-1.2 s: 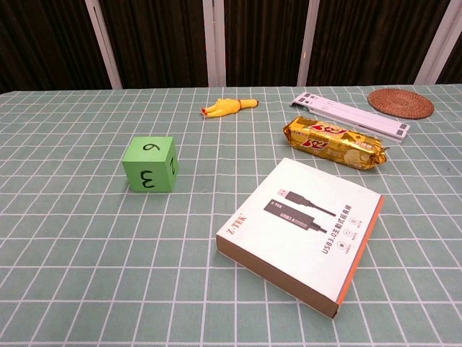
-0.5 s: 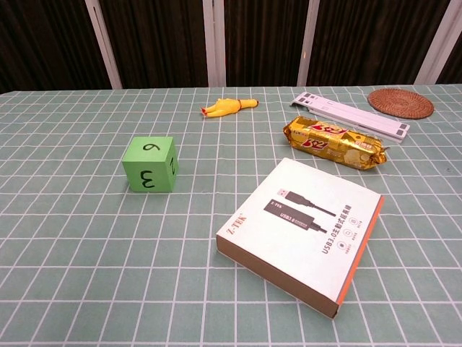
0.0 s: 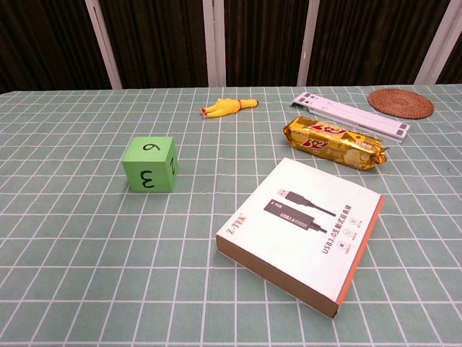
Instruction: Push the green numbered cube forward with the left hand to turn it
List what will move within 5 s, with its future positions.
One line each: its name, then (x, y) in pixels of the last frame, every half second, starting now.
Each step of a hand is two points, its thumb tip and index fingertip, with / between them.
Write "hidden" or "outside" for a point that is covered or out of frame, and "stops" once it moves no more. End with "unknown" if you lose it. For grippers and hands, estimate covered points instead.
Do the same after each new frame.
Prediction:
green numbered cube: (151, 164) (151, 164) (151, 164) (158, 165) (171, 166) (178, 166) (186, 163) (193, 158) (195, 155) (189, 148) (176, 143)
left robot hand: outside (34, 150)/(68, 138) (79, 170)/(113, 159) (104, 183)/(136, 172) (120, 191)/(153, 179) (141, 193)/(173, 181) (161, 185)/(191, 173) (175, 174)/(202, 161) (189, 164)/(212, 153) (184, 158)/(204, 148) (173, 152)/(189, 141)

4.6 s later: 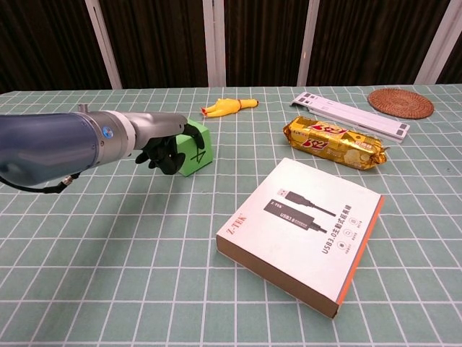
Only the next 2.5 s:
green numbered cube: (187, 147) (173, 142) (164, 138) stops
left robot hand: (182, 157)/(201, 147) (170, 151)/(186, 140) (163, 143)/(175, 130) (173, 131)/(184, 116) (155, 105)/(171, 87) (92, 71)/(117, 48)

